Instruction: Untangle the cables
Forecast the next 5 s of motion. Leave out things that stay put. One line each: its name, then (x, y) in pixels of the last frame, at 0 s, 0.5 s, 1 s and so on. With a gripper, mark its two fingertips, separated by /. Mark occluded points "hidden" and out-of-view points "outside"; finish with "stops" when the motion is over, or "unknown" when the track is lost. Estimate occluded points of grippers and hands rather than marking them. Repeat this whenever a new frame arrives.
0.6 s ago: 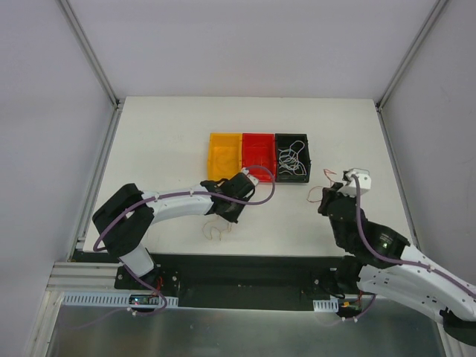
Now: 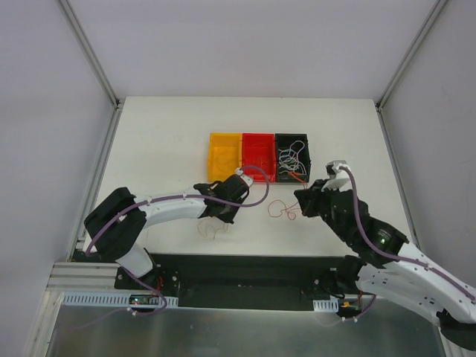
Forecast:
thin red cable: (289, 203) (287, 204) (285, 205) (282, 201) (275, 189) (261, 156) (258, 155) (258, 161) stops
thin yellow-orange cable: (213, 228) (213, 228) (213, 228) (211, 227) (208, 227) (204, 226) (203, 226) (203, 226) (204, 225) (207, 225) (208, 224)
robot's left gripper: (230, 217)/(230, 217) (231, 217)/(231, 217) (230, 218)/(230, 218) (231, 218)/(231, 218) (226, 215)/(226, 215) (219, 212)/(219, 212) (220, 212)/(220, 212) (221, 212)/(221, 212) (221, 212)/(221, 212) (217, 211)/(225, 214) (197, 209)/(220, 208)
robot's right gripper: (295, 191)/(295, 191) (304, 194)/(306, 194) (288, 208)/(304, 209) (291, 206)/(293, 206) (291, 192)/(291, 192) (280, 153)/(280, 153) (278, 154)/(278, 154) (262, 155)/(262, 155) (257, 159)/(267, 154) (277, 181)/(293, 177) (276, 173)/(293, 170)

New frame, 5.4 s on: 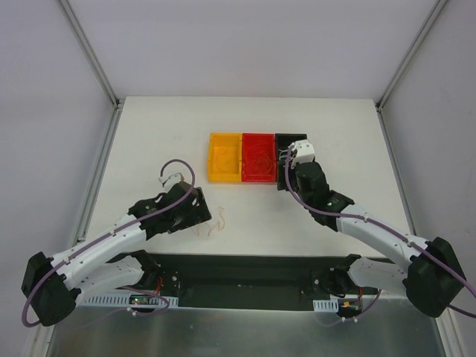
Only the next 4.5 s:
thin yellow-orange cable: (209, 224) (213, 218) (224, 203) (221, 167) (224, 158) stops
robot's left gripper: (185, 223)/(209, 215) (204, 229)/(211, 226) (214, 207)/(214, 207) (215, 174)/(215, 174) (217, 159)/(217, 159) (221, 159)/(221, 159) (204, 156)/(224, 158) (193, 220)/(213, 219) (199, 209)/(215, 211) (202, 214)/(215, 219)
robot's right gripper: (278, 172)/(294, 169) (280, 171)/(297, 168) (281, 171)/(298, 168) (283, 171)/(299, 169) (285, 171)/(301, 169) (285, 171)/(302, 169) (285, 171)/(301, 169) (285, 171)/(301, 169) (285, 174)/(303, 173) (295, 207)/(312, 206)

